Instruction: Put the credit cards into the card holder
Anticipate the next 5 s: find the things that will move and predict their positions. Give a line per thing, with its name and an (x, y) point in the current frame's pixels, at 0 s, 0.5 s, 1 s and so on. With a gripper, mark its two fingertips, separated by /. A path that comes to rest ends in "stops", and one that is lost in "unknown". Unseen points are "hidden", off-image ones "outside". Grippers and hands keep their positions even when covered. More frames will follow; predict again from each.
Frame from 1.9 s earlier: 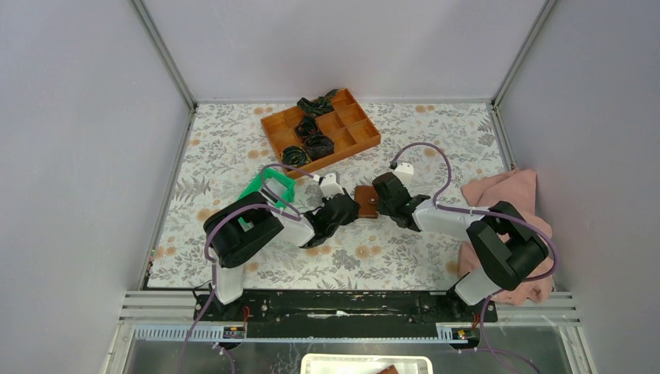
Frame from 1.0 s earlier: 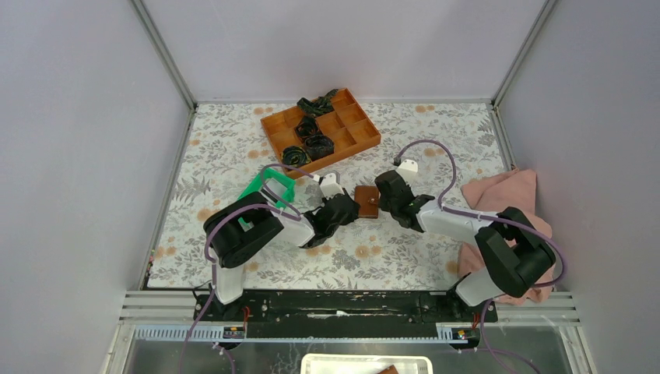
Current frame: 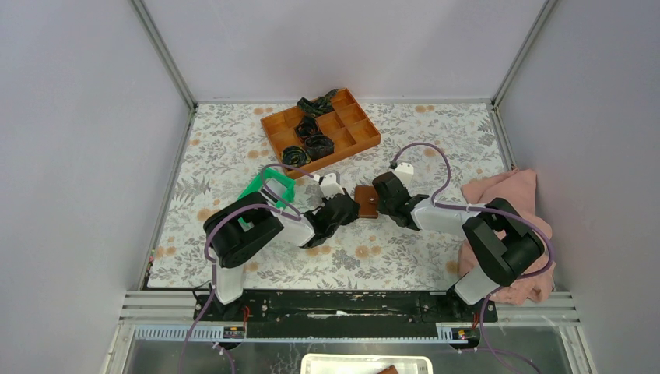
robot's left gripper: (354, 209)/(355, 208) (354, 209)/(355, 208) (354, 209)/(355, 208) (354, 209)/(355, 208) (352, 208)/(357, 207) (347, 209)/(356, 207) (339, 210)/(349, 209) stops
robot's right gripper: (384, 202)/(384, 202) (382, 201)/(382, 201) (382, 201)/(382, 201) (382, 201)/(382, 201) (381, 202)/(381, 202) (381, 202)/(381, 202) (381, 204)/(381, 204) (379, 199)/(379, 199) (376, 204)/(378, 205) (374, 204)/(378, 208) (369, 199)/(373, 204)

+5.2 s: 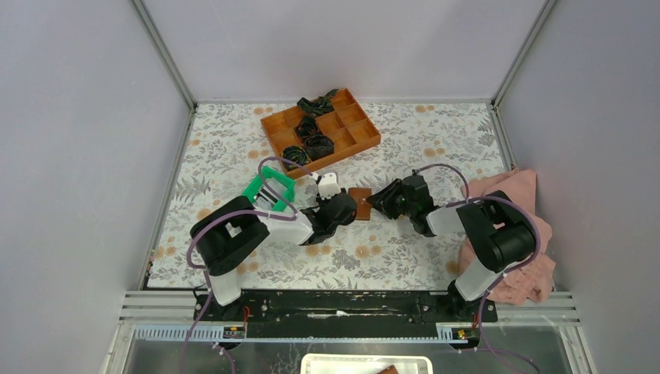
robot's right gripper: (368, 198)/(373, 203) (364, 192)/(369, 198) (360, 188)/(366, 193) stops

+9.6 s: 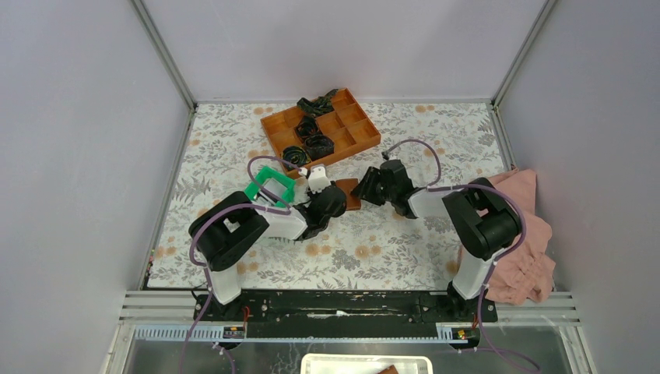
robot's right gripper: (353, 193)/(360, 196) (357, 197)/(365, 201) (366, 196)/(372, 201) (363, 192)/(368, 196) (362, 191)/(365, 194) (360, 189)/(364, 193) (356, 185)/(360, 189) (354, 185)/(359, 188) (351, 182)/(357, 186) stops

